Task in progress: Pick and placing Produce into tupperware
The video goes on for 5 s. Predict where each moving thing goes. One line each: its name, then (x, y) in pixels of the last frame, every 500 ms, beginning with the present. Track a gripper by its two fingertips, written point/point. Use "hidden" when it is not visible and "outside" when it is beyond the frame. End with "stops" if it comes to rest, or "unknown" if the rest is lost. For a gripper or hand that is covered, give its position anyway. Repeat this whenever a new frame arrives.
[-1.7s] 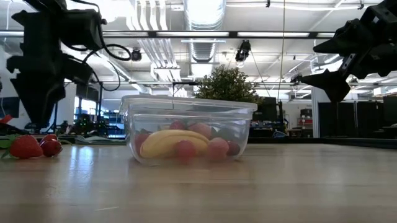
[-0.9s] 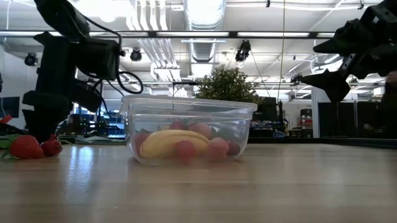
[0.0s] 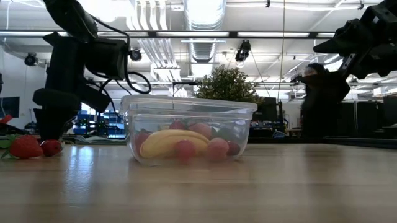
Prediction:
red strawberry with green leaves: (51, 142) (87, 118) (123, 101) (158, 109) (178, 118) (172, 129) stops
robot's left gripper: (54, 147)/(51, 149) (67, 141)/(66, 142) (140, 92)/(141, 88) (176, 94)/(180, 85) (137, 100)/(144, 84) (76, 109)/(74, 105) (69, 132)/(58, 130) (62, 131)/(52, 130) (59, 140)/(47, 140) (58, 150)/(47, 153) (58, 151)/(52, 152)

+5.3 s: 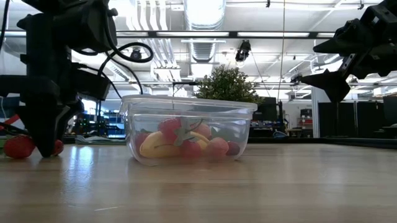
dark red cherry: (53, 147) (71, 131) (119, 72) (144, 114) (147, 128) stops
robot's left gripper: (59, 150)/(55, 152) (77, 135)/(73, 135) (118, 70)/(115, 65) (161, 95)/(163, 89) (99, 86)/(91, 73) (40, 104)/(9, 93) (37, 128)/(4, 128) (41, 141)/(8, 144) (36, 148)/(7, 153) (30, 149)/(15, 151) (32, 146)/(17, 148)

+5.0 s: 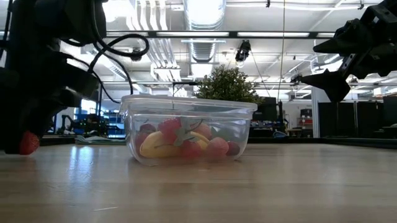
red strawberry with green leaves: (24, 142) (59, 81) (128, 48) (160, 82) (166, 118) stops
robot's left gripper: (32, 146)/(17, 148) (68, 90)/(58, 86) (133, 56)/(130, 50) (160, 87)/(160, 83) (155, 88)/(159, 81) (154, 83)/(158, 72) (155, 38)/(165, 15) (176, 9)/outside (145, 21)/outside (117, 34)/(111, 12) (98, 40)/(89, 20)

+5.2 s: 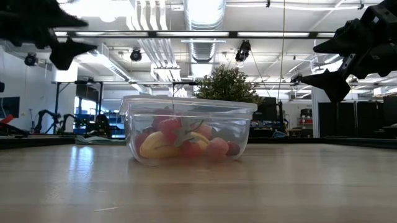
robot's left gripper: (99, 50)/(93, 32) (95, 86)/(93, 74) (96, 92)/(95, 83) stops

